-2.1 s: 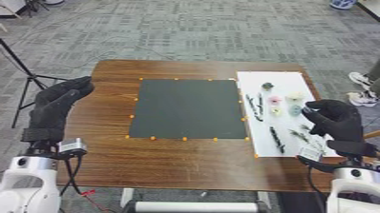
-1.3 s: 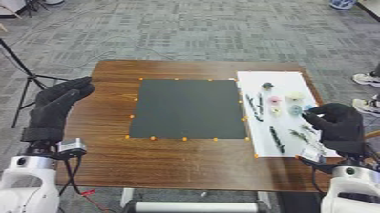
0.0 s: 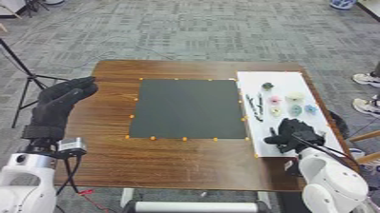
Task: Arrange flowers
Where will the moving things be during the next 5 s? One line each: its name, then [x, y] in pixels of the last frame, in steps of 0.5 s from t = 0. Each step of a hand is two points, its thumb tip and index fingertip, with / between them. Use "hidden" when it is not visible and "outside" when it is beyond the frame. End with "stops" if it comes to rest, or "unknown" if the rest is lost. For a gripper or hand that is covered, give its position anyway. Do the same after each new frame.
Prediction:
straight dark green sprig: [277, 140] [276, 140] [274, 138] [272, 136] [250, 120] [200, 102] [169, 112] [158, 124] [156, 129] [155, 132] [154, 135]
left robot hand: [81, 91]/[95, 78] [84, 92]/[97, 79] [82, 92]/[95, 79] [80, 92]/[94, 79] [76, 92]/[89, 81] [66, 93]/[80, 86] [67, 97]/[81, 91] [71, 100]/[85, 94] [74, 101]/[89, 95] [74, 101]/[88, 95] [72, 101]/[85, 95]
right robot hand: [265, 140]/[281, 125] [270, 144]/[281, 131] [270, 141]/[279, 129] [269, 137]/[277, 128] [247, 121]/[253, 112] [197, 103]/[202, 95] [166, 112]/[171, 103] [155, 121]/[160, 112] [152, 123]/[158, 114] [152, 124]/[156, 115] [152, 123]/[151, 114]

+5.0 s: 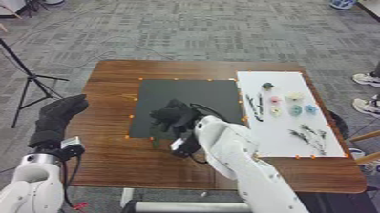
left robot hand: [72, 101]/[85, 95] [71, 102]/[85, 96] [73, 102]/[87, 96] [73, 102]/[87, 96] [75, 102]/[89, 96] [75, 102]/[90, 95] [77, 102]/[91, 96] [78, 103]/[93, 96] [77, 103]/[91, 96] [78, 103]/[93, 96] [80, 103]/[95, 96]
right robot hand: [152, 123]/[151, 114] [151, 144]/[150, 126] [145, 144]/[150, 126] [144, 152]/[144, 138] [141, 148]/[142, 135] [140, 149]/[141, 135] [141, 149]/[141, 137] [139, 142]/[140, 131] [140, 146]/[142, 134] [149, 149]/[150, 138] [146, 146]/[147, 134]

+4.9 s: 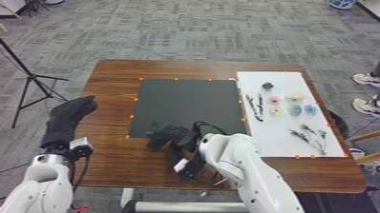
straight dark green sprig: [154, 133] [155, 129] [155, 126] stops
branching light green sprig: [311, 138] [311, 138] [311, 138] [311, 138] [311, 138] [311, 138] [311, 138] [311, 139] [307, 135] [277, 109] [224, 106]
left robot hand: [80, 104]/[94, 96] [81, 103]/[95, 96] [82, 103]/[96, 96] [82, 103]/[96, 96] [80, 103]/[94, 97] [79, 104]/[93, 98] [81, 105]/[96, 98] [82, 106]/[97, 100] [81, 108]/[96, 102] [70, 106]/[85, 100] [68, 105]/[83, 99]
right robot hand: [147, 146]/[148, 134] [145, 142]/[146, 131] [146, 138]/[146, 127] [146, 130]/[148, 119] [186, 109]/[183, 100] [275, 99]/[280, 93] [305, 122]/[318, 115] [306, 131]/[320, 124] [303, 133]/[310, 124] [273, 106]/[280, 99] [221, 104]/[227, 96]

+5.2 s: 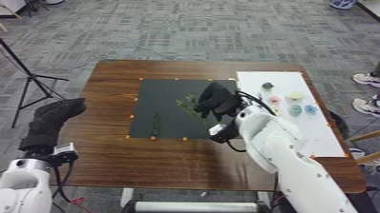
branching light green sprig: [197, 110] [189, 113] [182, 116] [177, 120] [178, 123] stops
left robot hand: [69, 105]/[84, 99] [74, 108]/[90, 102] [79, 109]/[94, 104] [81, 109]/[97, 104] [83, 109]/[99, 104] [81, 109]/[96, 103] [68, 106]/[83, 100] [74, 107]/[89, 101] [75, 108]/[91, 102] [77, 109]/[92, 103] [78, 110]/[93, 104]
right robot hand: [194, 109]/[200, 101] [186, 110]/[192, 103] [180, 112]/[186, 106] [176, 114]/[181, 109] [174, 114]/[182, 107] [182, 99]/[188, 92] [233, 88]/[245, 80] [239, 101]/[254, 93] [240, 103]/[255, 94] [241, 105]/[256, 95] [242, 105]/[257, 96]

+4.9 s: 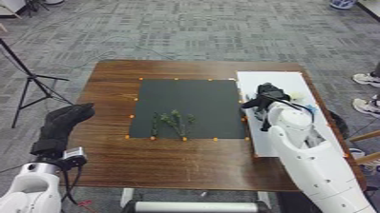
forked dark green sprig: [256, 107] [255, 101] [253, 95] [250, 92] [238, 102] [225, 112] [215, 120] [212, 121] stops
right robot hand: [242, 106]/[257, 96] [244, 101]/[255, 92] [245, 96]/[254, 88] [245, 94]/[250, 86] [234, 103]/[237, 95] [223, 113]/[224, 105] [213, 120]/[215, 112] [211, 120]/[216, 110] [210, 116]/[218, 107] [223, 112]/[230, 102] [255, 111]/[262, 99]

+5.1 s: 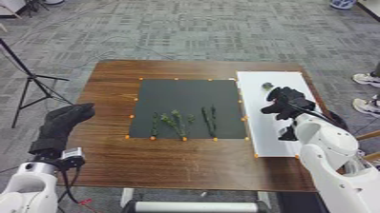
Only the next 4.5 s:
small pale yellow flower: hidden hidden [280, 110] [275, 107] [239, 95] [175, 96] [150, 112] [144, 120] [141, 127] [142, 123]
left robot hand: [78, 109]/[93, 104] [79, 109]/[94, 104] [79, 109]/[94, 104] [76, 108]/[91, 103] [64, 105]/[81, 102] [61, 104]/[84, 105] [62, 103]/[85, 104] [68, 103]/[90, 104] [71, 102]/[93, 103] [74, 100]/[95, 101]
right robot hand: [261, 111]/[268, 99] [268, 114]/[276, 103] [273, 114]/[281, 105] [272, 109]/[275, 102] [236, 97]/[237, 89] [174, 98]/[173, 90] [149, 114]/[147, 107] [142, 121]/[141, 114] [140, 128]/[137, 120] [141, 125]/[139, 117]

